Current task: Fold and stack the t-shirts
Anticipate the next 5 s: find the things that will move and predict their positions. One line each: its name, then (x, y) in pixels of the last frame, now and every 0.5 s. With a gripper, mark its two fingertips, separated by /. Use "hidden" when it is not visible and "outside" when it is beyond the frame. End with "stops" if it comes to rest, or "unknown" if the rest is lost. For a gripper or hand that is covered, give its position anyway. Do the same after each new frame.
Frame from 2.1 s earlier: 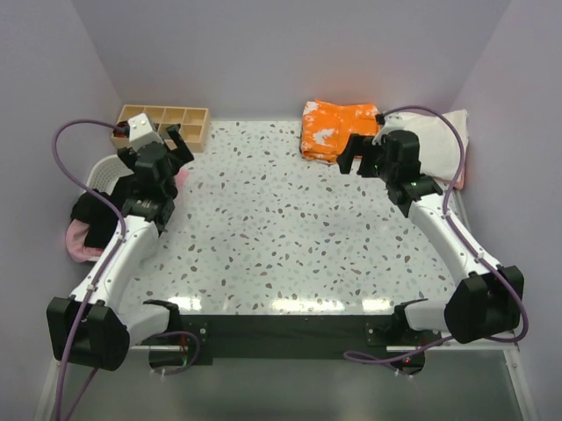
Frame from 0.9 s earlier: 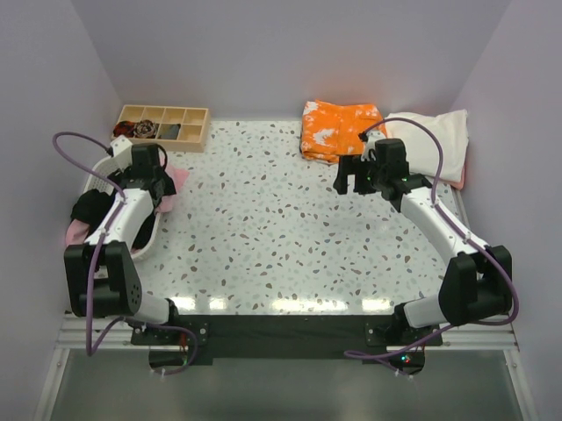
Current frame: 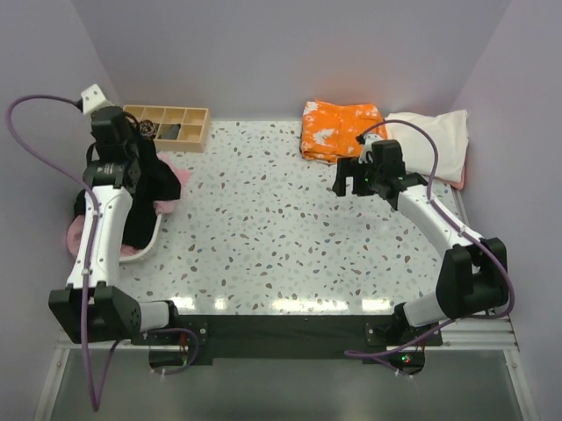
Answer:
black t-shirt: (140, 189) (195, 182) (258, 228) (278, 254) (271, 251) (261, 249) (246, 244) (247, 243) (265, 241) (307, 241) (307, 241)
pink t-shirt: (120, 218) (122, 219) (131, 220) (143, 218) (141, 218) (136, 218) (118, 222) stops
white laundry basket: (124, 209) (129, 208) (138, 207) (142, 208) (142, 208) (140, 208) (120, 211) stops
robot's left gripper: (134, 133)/(134, 133) (249, 129)/(249, 129) (337, 240)/(337, 240) (342, 245)/(347, 251) (241, 191)/(257, 192) (198, 208)/(213, 205) (172, 209)/(186, 202) (198, 200)/(212, 195) (203, 208)/(216, 203) stops
robot's right gripper: (334, 188)/(360, 186) (334, 184)/(361, 184) (364, 168)/(396, 171) (369, 178)/(402, 183) (350, 187)/(380, 190) (345, 193)/(374, 195) (322, 216)/(347, 214) (289, 246)/(312, 232) (338, 216)/(338, 216) (353, 220)/(385, 220) (271, 258)/(294, 239)

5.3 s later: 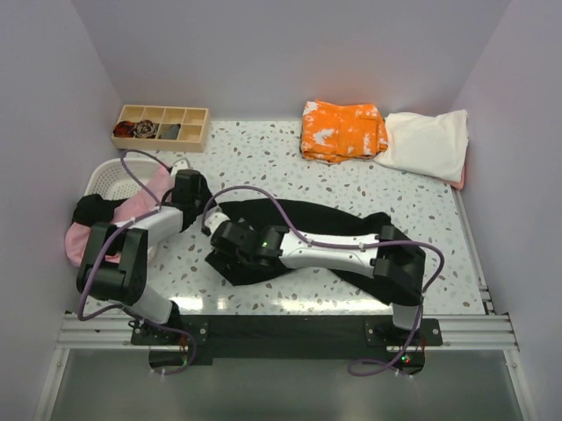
black t-shirt: (307, 241) (312, 241) (327, 241) (340, 239) (347, 244) (350, 242) (350, 239) (344, 233) (298, 190) (276, 198) (327, 208)
robot's left gripper: (199, 205)/(212, 199) (196, 205)/(209, 199) (198, 205)/(210, 199) (205, 203)/(217, 198) (213, 208)/(224, 204) (213, 208)/(224, 203) (213, 208)/(224, 203) (214, 207)/(225, 202) (216, 197)/(227, 192) (208, 183)/(220, 178) (226, 185)/(237, 183)
robot's right gripper: (231, 273)/(250, 249) (227, 283)/(244, 260) (256, 239)/(256, 239) (360, 202)/(361, 202) (333, 216)/(357, 210) (270, 233)/(288, 215) (283, 225)/(292, 214) (299, 183)/(299, 182) (293, 93)/(293, 93) (307, 77)/(308, 77) (330, 68)/(331, 68)

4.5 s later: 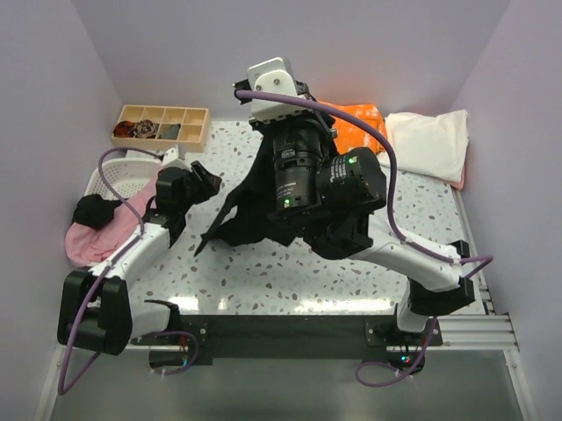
black t-shirt: (272, 197) (327, 209) (329, 188) (320, 180) (318, 180) (320, 180) (334, 175) (332, 175) (333, 175) (320, 179) (303, 182)
robot's left gripper: (208, 184)/(220, 179) (219, 184)/(231, 181) (275, 219)/(289, 225) (268, 232)/(288, 245) (274, 224)/(296, 235) (294, 219)/(299, 221) (287, 214)/(287, 214) (286, 221)/(302, 230) (297, 228)/(312, 237) (302, 223)/(302, 223) (225, 163)/(225, 163)
robot's right gripper: (302, 80)/(303, 80) (326, 70)/(327, 70) (357, 54)/(358, 54) (354, 58)/(356, 58) (345, 59)/(348, 58) (349, 59)/(352, 58) (370, 55)/(373, 55) (368, 57)/(372, 57) (371, 57)/(375, 57) (371, 58)/(376, 57) (404, 63)/(409, 62)

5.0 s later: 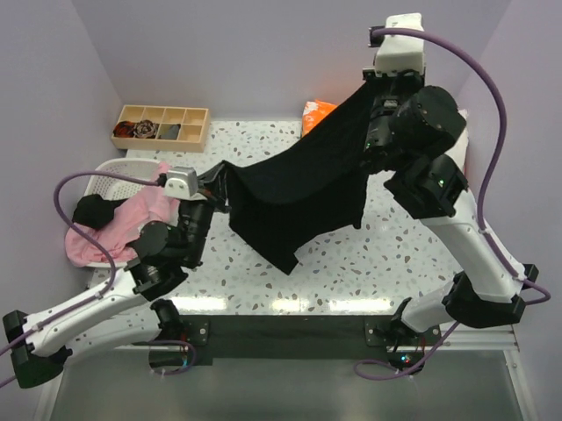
black t-shirt: (303, 182) (273, 190) (249, 209) (279, 233) (301, 245) (305, 237) (303, 231) stops
robot's left gripper: (225, 163)/(225, 163) (69, 136)/(69, 136) (105, 147)/(105, 147) (120, 164)/(120, 164) (208, 192)/(208, 192) (211, 166)/(211, 166) (220, 159)/(220, 159) (221, 165)/(227, 165) (215, 180)/(224, 180) (215, 192)/(225, 190) (227, 201)/(236, 199)
robot's right gripper: (405, 63)/(410, 62) (443, 70)/(449, 70) (403, 172)/(406, 171) (437, 168)/(440, 168) (387, 178)/(389, 178) (398, 165)/(400, 165) (386, 157)/(388, 157) (376, 154)/(400, 155) (357, 183)/(380, 188) (360, 191)/(383, 199) (357, 196)/(370, 203)

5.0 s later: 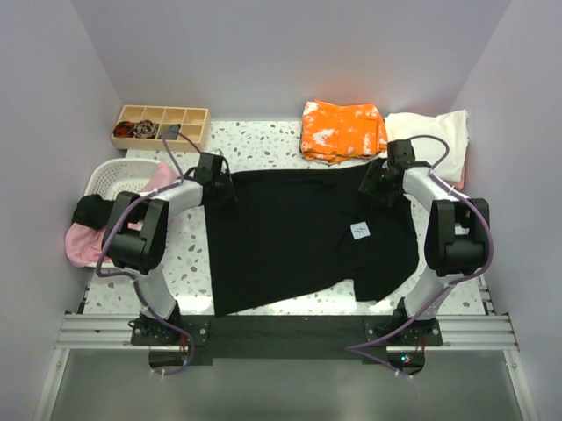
robot's left gripper: (227, 202)/(236, 199) (230, 202)/(239, 199) (215, 179)/(226, 177) (215, 177)/(226, 176) (217, 184)/(225, 183) (221, 185)/(221, 185) (214, 178)/(214, 178) (209, 187)/(209, 187) (218, 206)/(220, 206) (199, 192)/(210, 196) (225, 192)/(235, 193)
robot's right gripper: (357, 196)/(370, 203) (353, 201)/(366, 209) (352, 206)/(366, 215) (351, 207)/(365, 215) (353, 211)/(367, 219) (357, 212)/(357, 212) (375, 187)/(375, 187) (393, 195)/(393, 195) (399, 208)/(401, 208) (400, 198)/(406, 200) (378, 189)/(383, 191)

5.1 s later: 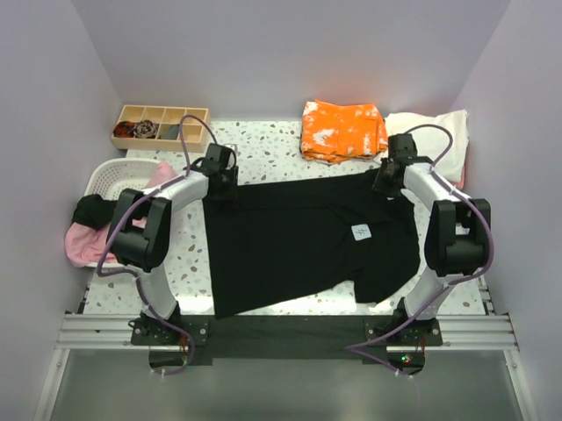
robot's left gripper: (226, 196)/(235, 197) (216, 204)/(225, 204) (213, 205)/(223, 204) (217, 207)/(226, 204) (211, 205)/(220, 202) (195, 211)/(205, 208) (203, 186)/(214, 184) (239, 189)/(247, 188) (234, 186)/(243, 184) (220, 165)/(229, 164) (228, 163)/(237, 163)
robot's right gripper: (375, 193)/(380, 194) (376, 202)/(380, 203) (376, 202)/(380, 203) (374, 202)/(379, 203) (374, 201)/(378, 203) (374, 201)/(378, 203) (375, 191)/(380, 193) (374, 183)/(379, 185) (371, 183)/(376, 185) (375, 212)/(380, 214) (375, 184)/(380, 186)

